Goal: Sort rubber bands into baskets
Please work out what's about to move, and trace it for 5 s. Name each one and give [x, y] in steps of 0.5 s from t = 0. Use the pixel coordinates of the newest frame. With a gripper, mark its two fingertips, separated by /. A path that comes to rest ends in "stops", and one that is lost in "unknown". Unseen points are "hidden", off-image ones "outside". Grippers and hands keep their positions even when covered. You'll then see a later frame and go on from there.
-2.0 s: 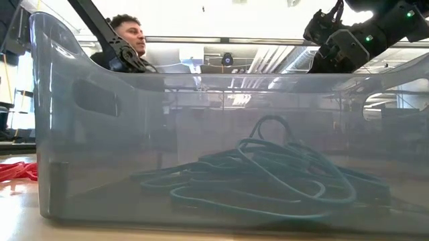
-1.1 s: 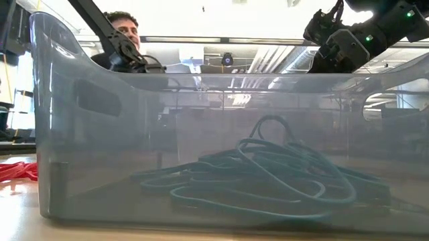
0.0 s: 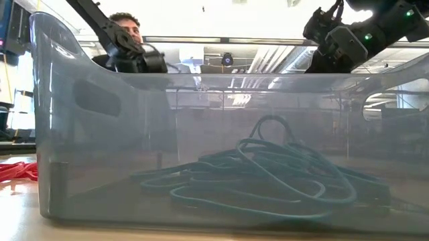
robot's left gripper: [146, 126]/[146, 126] [158, 99]/[158, 99] [180, 59]/[180, 59] [206, 38]/[206, 38] [229, 82]/[229, 82] [232, 110]/[232, 110] [235, 97]/[236, 97] [219, 63]/[219, 63] [177, 68]/[177, 68] [154, 101]/[154, 101] [144, 138]/[144, 139]
robot's right gripper: [287, 92]/[287, 92] [277, 76]/[277, 76] stops

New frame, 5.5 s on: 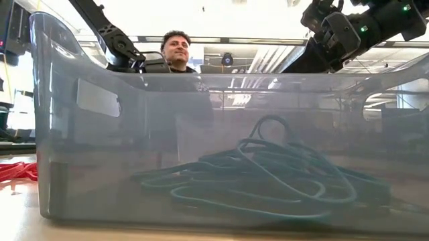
red rubber band: hidden hidden hidden [188, 67] [213, 67] hidden hidden hidden hidden hidden hidden
robot's left gripper: [144, 144]/[144, 145] [153, 119]/[153, 119] [165, 87]/[165, 87] [196, 43]/[196, 43] [217, 57]/[217, 57] [231, 92]/[231, 92] [236, 102]/[238, 102] [239, 76]/[239, 75] [213, 44]/[213, 44] [191, 39]/[191, 39] [187, 37]/[187, 37]
robot's right gripper: [278, 78]/[278, 78] [278, 78]/[278, 78] [277, 76]/[277, 76] [277, 77]/[277, 77] [272, 95]/[272, 95] [268, 92]/[268, 92] [267, 89]/[267, 89] [265, 85]/[266, 87] [271, 74]/[271, 77] [298, 75]/[296, 79] [344, 109]/[339, 111]

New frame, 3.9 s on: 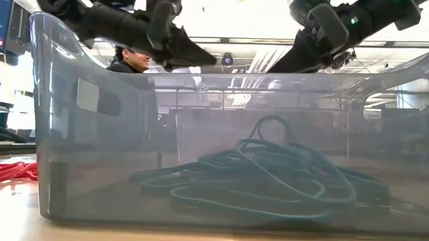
robot's left gripper: [219, 50]/[219, 50] [193, 41]/[193, 41] [187, 38]/[187, 38] [187, 38]/[187, 38] [187, 39]/[187, 39] [187, 36]/[187, 36] [190, 21]/[190, 21] [191, 17]/[191, 17] [186, 22]/[186, 22] [173, 33]/[173, 33] [173, 35]/[173, 35]
robot's right gripper: [267, 75]/[268, 77] [289, 74]/[288, 77] [338, 98]/[333, 100] [356, 153]/[350, 150] [358, 170]/[353, 167] [342, 151]/[342, 151] [269, 86]/[269, 86] [236, 87]/[236, 87] [232, 122]/[232, 122] [231, 125]/[233, 123] [267, 73]/[266, 74]

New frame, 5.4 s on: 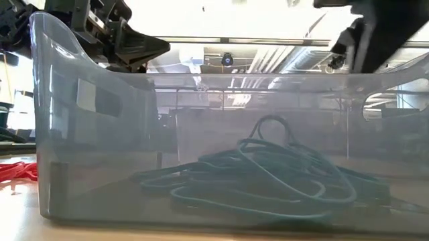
red rubber band: hidden hidden hidden hidden [302, 71] [245, 62] [219, 88] [210, 107] hidden hidden hidden
robot's left gripper: [172, 34]/[172, 34] [173, 36]/[173, 36] [173, 36]/[173, 36] [173, 37]/[173, 37] [173, 37]/[173, 37] [173, 40]/[173, 40] [173, 44]/[173, 44] [173, 46]/[173, 46] stops
robot's right gripper: [356, 80]/[349, 85] [396, 155]/[379, 153] [389, 181]/[379, 179] [380, 149]/[379, 149] [312, 72]/[312, 72] [240, 42]/[240, 42] [218, 69]/[218, 69] [223, 111]/[223, 111] [230, 98]/[232, 97] [268, 102]/[266, 102] [309, 121]/[305, 121]

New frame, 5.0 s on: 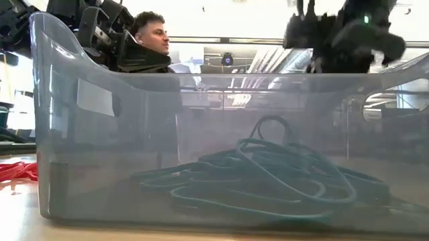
robot's right gripper: [309, 121]/[305, 121] [306, 156]/[302, 156] [310, 174]/[305, 171] [295, 148]/[295, 148] [235, 75]/[235, 75] [234, 93]/[234, 93] [232, 94]/[232, 94] [235, 111]/[235, 111] [239, 108]/[239, 108] [233, 115]/[233, 115] [232, 112]/[234, 112]

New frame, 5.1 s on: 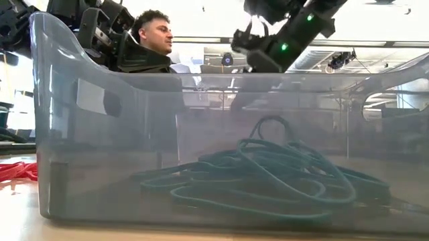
red rubber band: hidden hidden hidden hidden hidden hidden [363, 84] [337, 70] [319, 54] [319, 45] [320, 44]
robot's right gripper: [233, 107]/[234, 107] [293, 76]/[293, 77] outside outside outside outside [391, 108]/[390, 108] [324, 50]/[324, 50] [321, 35]/[321, 35] [311, 32]/[311, 32] [333, 59]/[333, 59]

